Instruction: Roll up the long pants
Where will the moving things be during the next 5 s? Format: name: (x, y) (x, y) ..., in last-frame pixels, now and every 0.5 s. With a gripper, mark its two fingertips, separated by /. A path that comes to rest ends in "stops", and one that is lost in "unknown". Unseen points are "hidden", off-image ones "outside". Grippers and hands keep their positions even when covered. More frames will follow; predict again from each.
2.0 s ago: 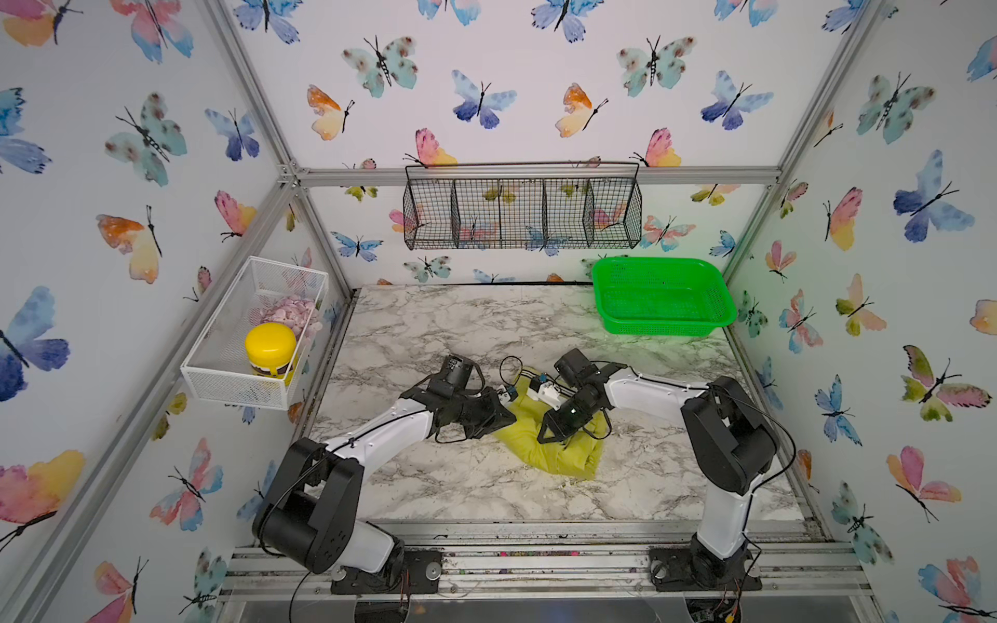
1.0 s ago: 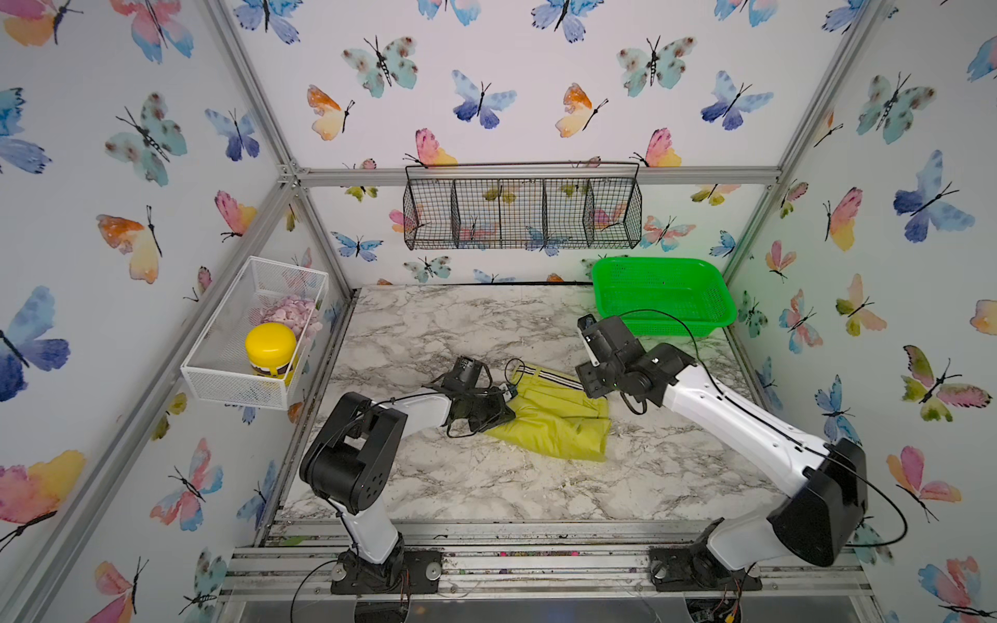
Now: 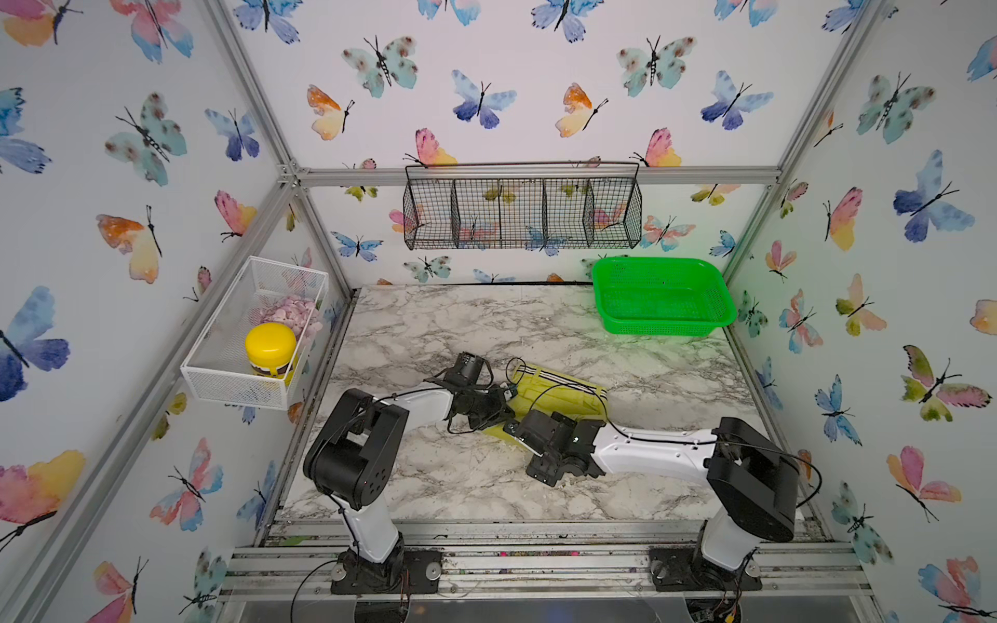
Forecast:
yellow long pants: (551, 414) (550, 413) (534, 428) (526, 435) (530, 431) (529, 421) (534, 412) (529, 410) (528, 408) stops
left gripper: (516, 413)/(513, 417) (513, 413)/(509, 417) (520, 411)/(517, 415) (522, 408)/(519, 412) (507, 402)/(504, 407) (499, 382)/(496, 386) (514, 395)/(511, 399) (526, 379)/(523, 384) stops
right gripper: (527, 469)/(551, 484) (528, 456)/(553, 473) (524, 455)/(536, 464) (524, 449)/(528, 452) (529, 435)/(534, 438) (529, 419)/(534, 422) (525, 406)/(530, 409) (530, 400)/(544, 409) (519, 415)/(541, 435) (509, 458)/(538, 470) (510, 435)/(536, 446)

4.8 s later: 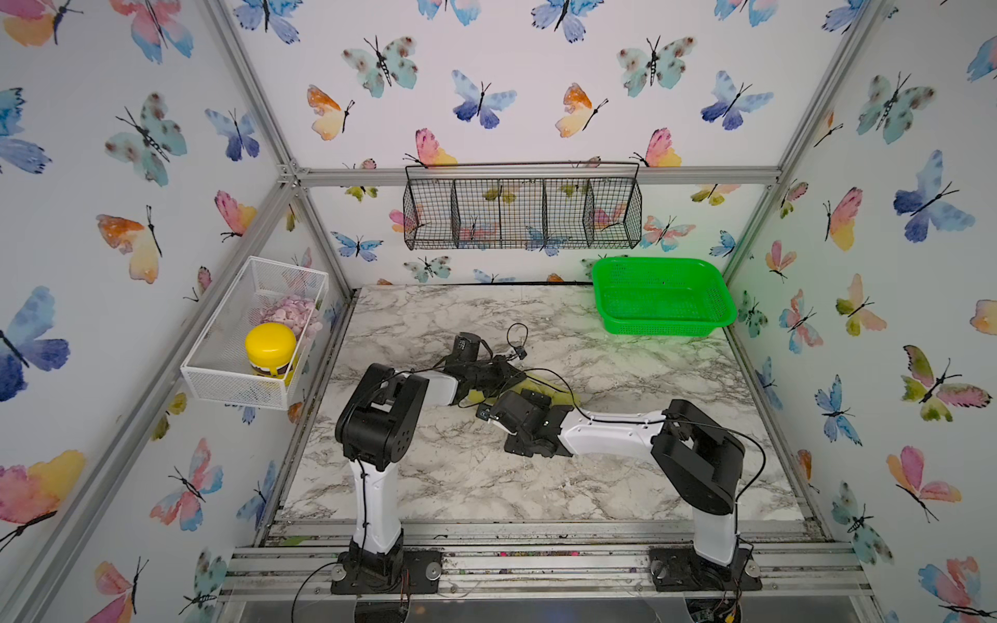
yellow long pants: (527, 405) (530, 396) (531, 386) (562, 348) (604, 311) (677, 277) (696, 260) (687, 277) (673, 283) (665, 284) (664, 286)
left gripper: (527, 375)/(523, 380) (527, 372)/(523, 377) (484, 357)/(481, 360) (461, 366)/(458, 370) (444, 377)/(441, 381) (449, 389)/(446, 393) (448, 393)/(445, 398) (446, 397)/(443, 401) (445, 402)/(441, 405) (444, 405)/(441, 409) (442, 392)/(439, 397)
right gripper: (505, 447)/(531, 456) (519, 417)/(542, 431) (528, 413)/(550, 430) (556, 365)/(578, 381) (594, 318)/(615, 335) (661, 276)/(673, 296) (674, 253)/(690, 263) (657, 280)/(677, 287) (643, 294)/(659, 302) (629, 292)/(635, 307) (643, 274)/(642, 296)

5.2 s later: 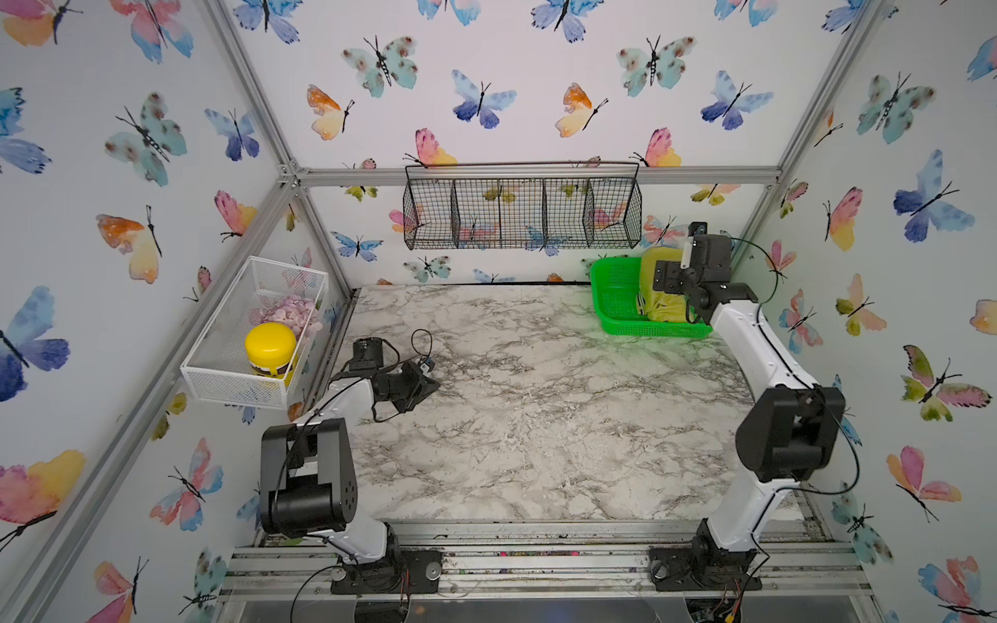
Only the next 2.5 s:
left gripper: (441, 383)/(438, 388) (414, 370)/(410, 375) (396, 374)/(404, 389) (379, 381)/(404, 398) (366, 382)/(409, 372) (383, 377)/(425, 377)
right gripper: (656, 263)/(654, 288) (639, 379)/(644, 410) (636, 397)/(641, 430) (637, 390)/(640, 422) (639, 378)/(640, 411) (639, 378)/(640, 411)

